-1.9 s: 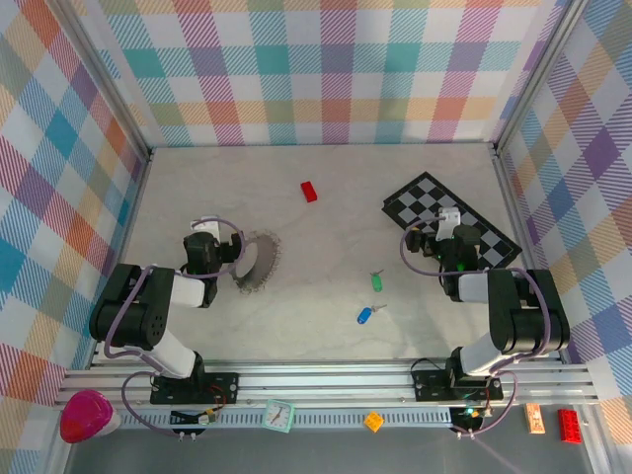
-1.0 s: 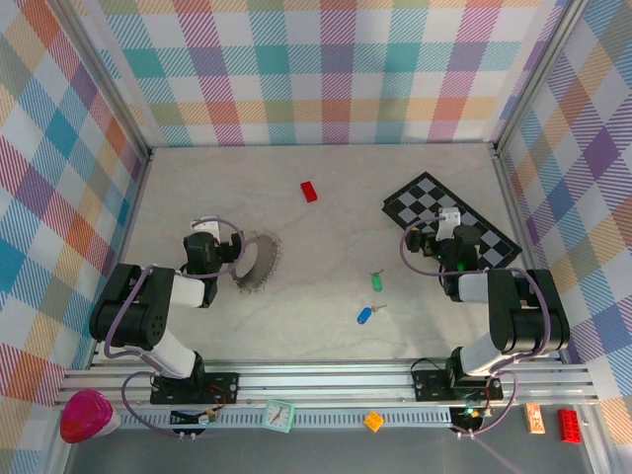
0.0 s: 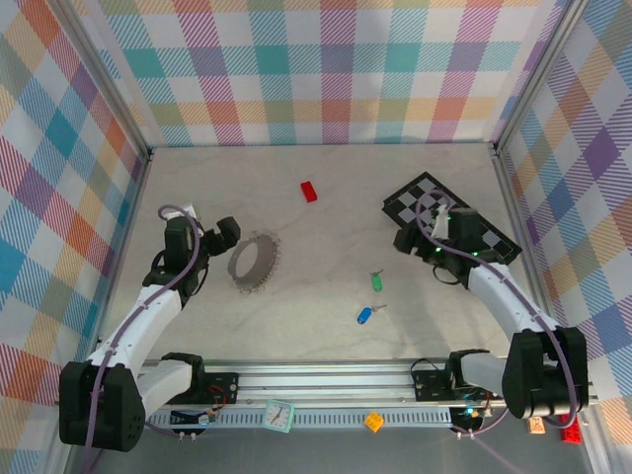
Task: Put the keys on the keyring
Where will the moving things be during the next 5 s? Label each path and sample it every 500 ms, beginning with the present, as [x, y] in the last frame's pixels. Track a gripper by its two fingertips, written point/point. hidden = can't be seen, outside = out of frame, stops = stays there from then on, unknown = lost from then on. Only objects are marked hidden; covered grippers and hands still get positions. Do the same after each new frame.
large metal keyring: [255, 261] [255, 261] [255, 261] [255, 261] [257, 264] [263, 269] [270, 275] stops
robot's left gripper: [200, 237]/[231, 223] [218, 272]/[244, 255] [202, 284]/[223, 267] [196, 290]/[215, 272] [193, 292]/[213, 273] [199, 290]/[218, 272] [217, 287]/[237, 272] [207, 287]/[226, 270] [203, 293]/[221, 274] stops
robot's right gripper: [397, 239]/[420, 248] [343, 283]/[363, 284] [281, 283]/[297, 281] [257, 283]/[269, 281] [257, 285]/[262, 284] [284, 291]/[284, 291] [292, 292]/[297, 290] [280, 298]/[290, 296] [275, 308]/[286, 307] stops

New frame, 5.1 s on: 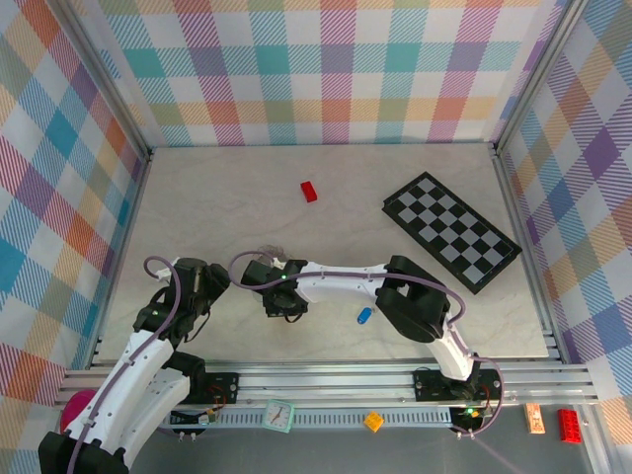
large metal keyring: [274, 276] [274, 277] [274, 280] [274, 281] [274, 280] [274, 280] [275, 285] [278, 280] [292, 276] [295, 286] [297, 287]
robot's left gripper: [203, 293]/[221, 274] [202, 293]/[220, 274] [203, 293]/[221, 275] [203, 293]/[221, 275] [202, 293]/[221, 275] [201, 294]/[220, 276] [202, 293]/[221, 276] [214, 248]/[238, 242] [256, 232]/[269, 244] [288, 257]/[290, 265] [296, 268]/[296, 276]
robot's right gripper: [279, 308]/[285, 307] [285, 305]/[285, 305] [291, 300]/[295, 300] [268, 299]/[278, 296] [272, 309]/[281, 306] [279, 308]/[281, 307] [283, 311]/[283, 311] [292, 294]/[292, 294] [302, 264]/[302, 264] [303, 272]/[303, 272] [303, 269]/[303, 269]

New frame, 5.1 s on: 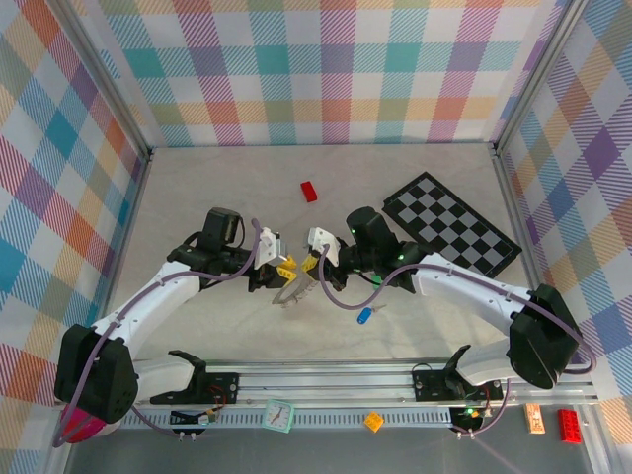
large metal keyring: [297, 286] [297, 289] [297, 287] [293, 273] [283, 262] [274, 276] [268, 288] [270, 289] [276, 286] [287, 286] [288, 291]
robot's left gripper: [296, 268]/[297, 277] [298, 270]/[298, 278] [298, 274]/[298, 274] [288, 244]/[288, 244] [269, 249]/[269, 249] [268, 267]/[268, 267] [268, 274]/[268, 274] [269, 275]/[269, 275] [243, 231]/[265, 224] [267, 257]/[275, 277] [278, 276]/[280, 292]
robot's right gripper: [303, 269]/[303, 269] [300, 269]/[300, 269] [299, 271]/[300, 267] [323, 261]/[327, 250] [281, 295]/[283, 285] [275, 278]/[278, 270] [270, 282]/[273, 273] [271, 276]/[271, 276] [278, 281]/[278, 281] [288, 285]/[288, 285] [288, 288]/[288, 288]

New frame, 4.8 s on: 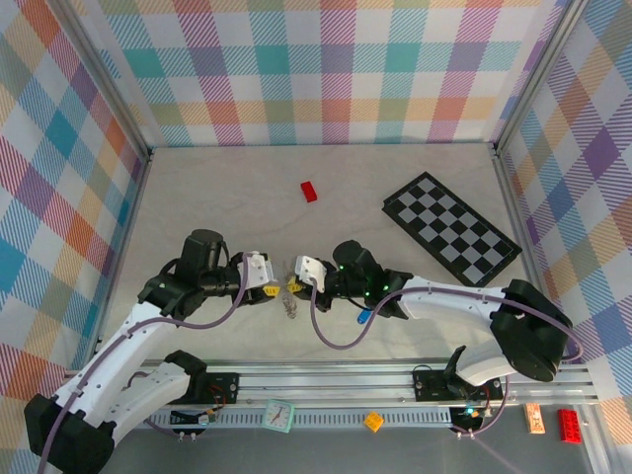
large metal keyring: [288, 289] [288, 294] [290, 298] [293, 300] [297, 300] [290, 299] [291, 297] [290, 292] [290, 287] stops
robot's left gripper: [275, 269]/[278, 288] [281, 281]/[282, 289] [284, 288]/[284, 288] [289, 290]/[289, 290] [290, 290]/[290, 290] [289, 283]/[290, 288] [290, 286]/[290, 286] [289, 284]/[289, 284] [288, 273]/[288, 273] stops
robot's right gripper: [289, 287]/[289, 287] [287, 288]/[287, 288] [295, 289]/[296, 278] [298, 292]/[299, 283] [291, 288]/[291, 286] [291, 286]/[291, 286] [294, 289]/[295, 279] [333, 260]/[341, 253] [376, 289]/[392, 289] [368, 310]/[383, 311] [367, 312]/[377, 320]

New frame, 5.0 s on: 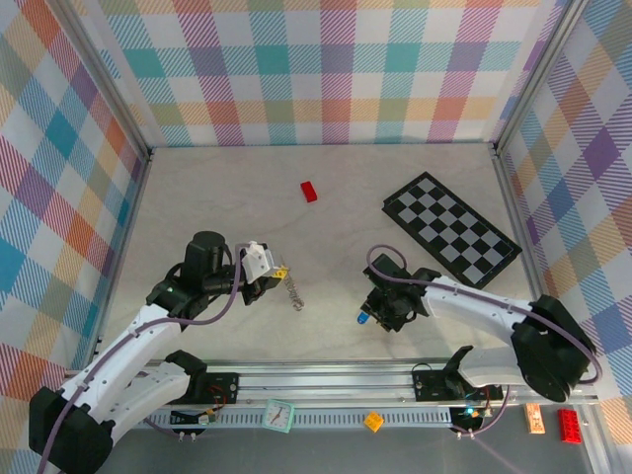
key with blue tag: [368, 313] [368, 313] [369, 313] [366, 309] [350, 298] [337, 298] [317, 287] [303, 281] [298, 282] stops
robot's right gripper: [367, 312]/[377, 321] [369, 311]/[376, 318] [371, 306]/[376, 311] [373, 304]/[373, 305] [354, 289]/[354, 289] [337, 295]/[337, 295] [317, 283]/[317, 283] [303, 275]/[303, 274] [299, 276]/[299, 276] stops

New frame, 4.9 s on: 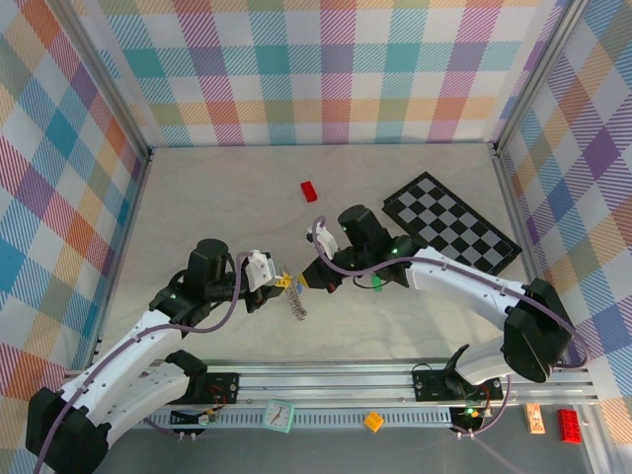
large metal keyring: [294, 294] [294, 290] [300, 297] [301, 298] [302, 299] [300, 298] [307, 290] stops
robot's right gripper: [301, 278]/[301, 278] [299, 279]/[306, 272] [315, 288]/[318, 270] [309, 285]/[310, 270] [302, 286]/[303, 278] [301, 283]/[301, 283] [306, 277]/[306, 277] [302, 279]/[302, 278] [316, 285]/[318, 271] [310, 270]/[315, 265] [305, 280]/[311, 275]

